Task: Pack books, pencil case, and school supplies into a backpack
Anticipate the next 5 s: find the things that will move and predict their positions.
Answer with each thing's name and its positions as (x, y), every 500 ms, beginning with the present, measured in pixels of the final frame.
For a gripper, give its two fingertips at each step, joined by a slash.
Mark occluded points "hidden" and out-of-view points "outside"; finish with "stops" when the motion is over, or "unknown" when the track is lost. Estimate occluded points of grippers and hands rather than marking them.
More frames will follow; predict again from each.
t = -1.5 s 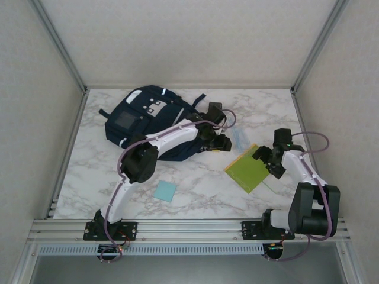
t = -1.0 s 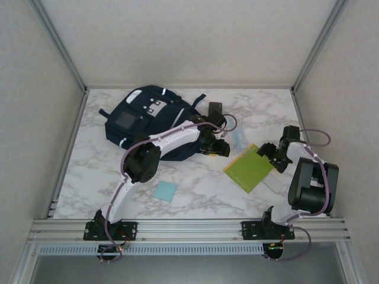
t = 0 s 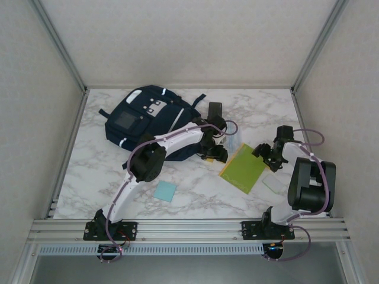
green notebook with yellow spine: (244, 168) (238, 167) (232, 166) (230, 165) (233, 164) (245, 159) (241, 146) (219, 135) (201, 143) (202, 146) (204, 144)
left gripper: (207, 159)/(216, 160) (207, 159)/(216, 160) (207, 159)/(216, 160) (207, 159)/(216, 160) (206, 156)/(216, 156) (202, 142)/(219, 139) (193, 133)/(213, 125) (179, 132)/(197, 120) (175, 135)/(191, 121) (183, 137)/(195, 129) (188, 134)/(195, 130)
right gripper: (254, 153)/(269, 169) (251, 154)/(262, 165) (249, 154)/(255, 162) (246, 154)/(253, 163) (246, 152)/(253, 160) (253, 141)/(257, 146) (244, 127)/(247, 130) (221, 118)/(225, 122) (213, 131)/(216, 134) (218, 137)/(222, 140) (215, 132)/(229, 144)

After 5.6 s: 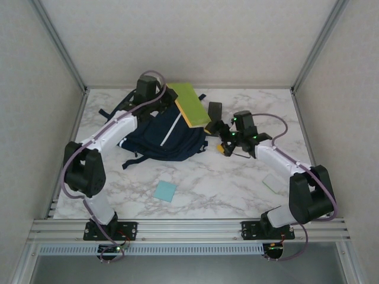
green notebook with yellow spine: (188, 105) (184, 108) (190, 110) (218, 113) (239, 118) (243, 121) (227, 124) (185, 120) (171, 120) (164, 120) hidden
left gripper: (172, 103)/(175, 101) (168, 107)/(171, 104) (169, 111)/(172, 107) (169, 128)/(184, 118) (177, 134)/(189, 132) (178, 136)/(185, 134) (169, 116)/(174, 114) (167, 111)/(172, 108) (166, 109)/(171, 106) (165, 107)/(171, 104) (160, 113)/(173, 105)
right gripper: (205, 130)/(220, 150) (194, 120)/(199, 140) (196, 120)/(198, 131) (223, 122)/(225, 129) (242, 126)/(244, 131) (244, 129)/(246, 135) (232, 131)/(234, 136) (193, 125)/(196, 129) (181, 126)/(184, 131) (176, 131)/(179, 135) (191, 126)/(207, 135)

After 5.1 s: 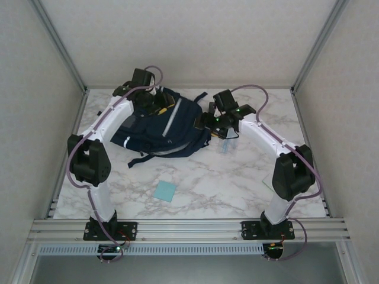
navy backpack: (159, 122) (159, 122) (159, 122) (159, 121) (162, 118) (162, 118) (163, 118) (163, 119) (164, 119) stops
black pencil case: (214, 119) (214, 119) (214, 119) (214, 119) (217, 116) (218, 115) stops
left gripper: (159, 114)/(174, 105) (148, 126)/(161, 118) (138, 138)/(148, 131) (127, 150)/(134, 144) (134, 150)/(140, 141) (137, 150)/(143, 141) (139, 151)/(144, 141) (141, 151)/(146, 141) (140, 148)/(146, 139) (136, 142)/(143, 133) (145, 150)/(154, 136)
right gripper: (195, 125)/(213, 135) (183, 134)/(196, 143) (171, 143)/(179, 150) (159, 151)/(162, 157) (146, 157)/(150, 163) (145, 153)/(149, 158) (149, 154)/(152, 158) (160, 157)/(163, 162) (172, 159)/(175, 163) (177, 159)/(181, 162) (179, 160)/(183, 162)

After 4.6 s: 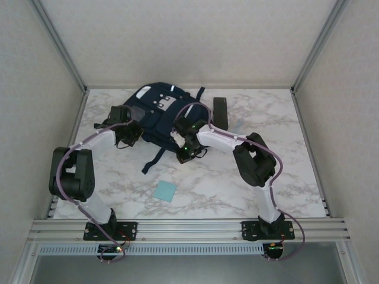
navy backpack: (168, 118) (166, 118) (166, 119) (164, 122) (162, 124) (165, 123) (166, 121) (166, 121) (166, 121) (163, 121) (161, 121)
left gripper: (135, 141)/(143, 132) (147, 152)/(157, 137) (157, 155)/(166, 143) (156, 155)/(162, 149) (143, 152)/(148, 148) (132, 152)/(144, 141) (137, 158)/(152, 140) (154, 166)/(164, 150) (152, 162)/(157, 154) (137, 155)/(142, 148) (132, 153)/(137, 147)
right gripper: (178, 159)/(182, 162) (179, 160)/(183, 163) (180, 162)/(185, 163) (191, 162)/(196, 164) (196, 164)/(200, 166) (183, 167)/(187, 168) (173, 168)/(177, 169) (173, 169)/(177, 170) (179, 167)/(183, 168) (188, 156)/(191, 158) (191, 144)/(195, 146)

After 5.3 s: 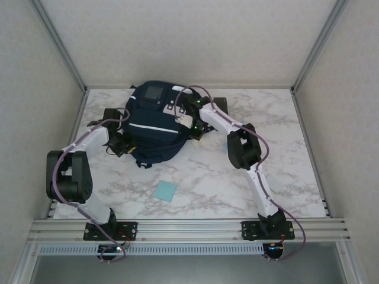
left gripper: (130, 153)/(136, 147) (131, 153)/(136, 148) (131, 151)/(137, 147) (127, 151)/(134, 145) (114, 143)/(131, 127) (117, 145)/(133, 128) (119, 147)/(134, 129) (117, 141)/(131, 125) (117, 142)/(133, 125) (119, 144)/(137, 127) (120, 145)/(137, 127)
right gripper: (192, 137)/(196, 139) (194, 130)/(198, 133) (194, 125)/(198, 128) (196, 114)/(199, 119) (179, 123)/(183, 127) (180, 124)/(185, 128) (182, 125)/(186, 129) (182, 127)/(186, 131) (179, 128)/(183, 132) (178, 126)/(183, 130) (181, 122)/(190, 130)

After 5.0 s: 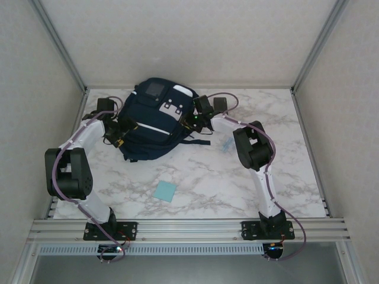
left gripper: (120, 145)/(137, 127) (123, 143)/(141, 125) (124, 143)/(144, 125) (125, 146)/(144, 128) (125, 147)/(144, 130) (126, 148)/(145, 130) (129, 142)/(148, 127) (131, 134)/(151, 122) (133, 126)/(154, 118) (157, 138)/(177, 132) (166, 141)/(186, 138)
right gripper: (181, 122)/(190, 130) (185, 114)/(195, 122) (173, 121)/(178, 125) (174, 127)/(179, 130) (177, 126)/(181, 130) (180, 121)/(184, 125) (186, 119)/(192, 124) (194, 118)/(202, 125) (201, 117)/(212, 126) (201, 120)/(210, 128) (194, 127)/(201, 135)

